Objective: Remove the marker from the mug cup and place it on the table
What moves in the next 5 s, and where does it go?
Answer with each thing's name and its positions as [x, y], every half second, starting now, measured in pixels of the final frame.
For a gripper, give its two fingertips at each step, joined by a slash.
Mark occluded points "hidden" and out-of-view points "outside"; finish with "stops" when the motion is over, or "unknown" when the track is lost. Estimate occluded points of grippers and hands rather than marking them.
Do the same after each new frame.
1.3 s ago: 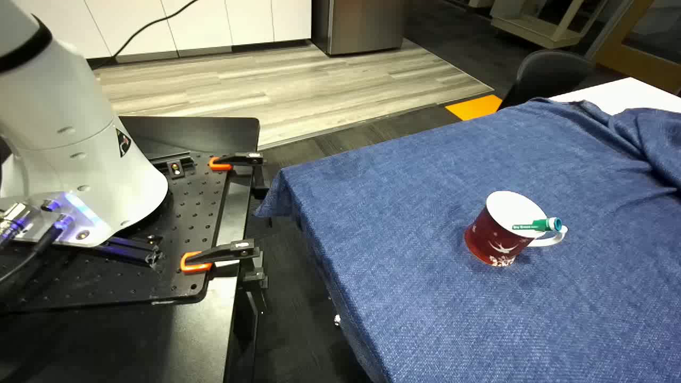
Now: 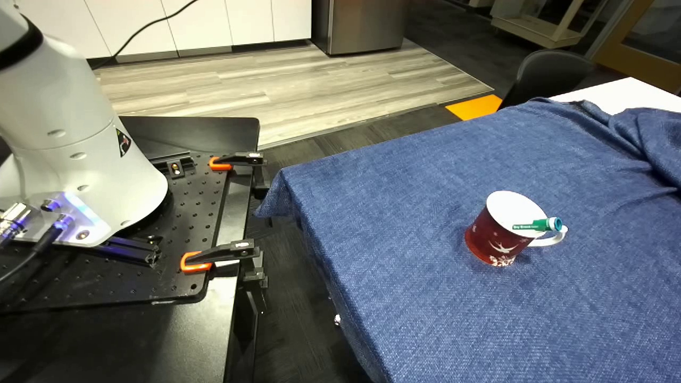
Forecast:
gripper: outside [556, 10]/outside [554, 88]/[564, 62] [527, 145]/[545, 117] [529, 149]/[548, 121] [514, 178]/[530, 152] [520, 194]/[528, 178] [523, 208]/[531, 191] [520, 220]/[528, 203] [522, 224]/[531, 207] [527, 229]/[535, 212]

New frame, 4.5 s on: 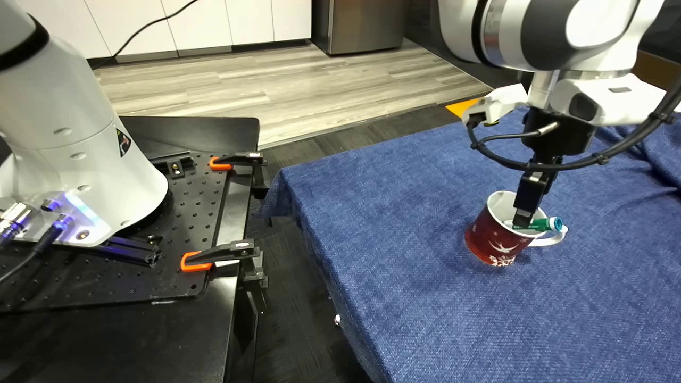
green and white marker: [521, 227] [525, 226] [527, 224] [528, 222] [543, 198] [535, 160] [518, 118] [495, 122] [477, 149] [465, 171] [455, 187]
gripper: [522, 223]/[531, 207] [527, 229]/[535, 212] [525, 227]/[529, 221] [526, 226]/[529, 220] [544, 204]/[546, 198] [569, 148]/[570, 143] [533, 108]/[531, 103] [501, 121]/[497, 117] [486, 150]/[482, 145] [477, 169]/[466, 157] [499, 154]/[476, 134]

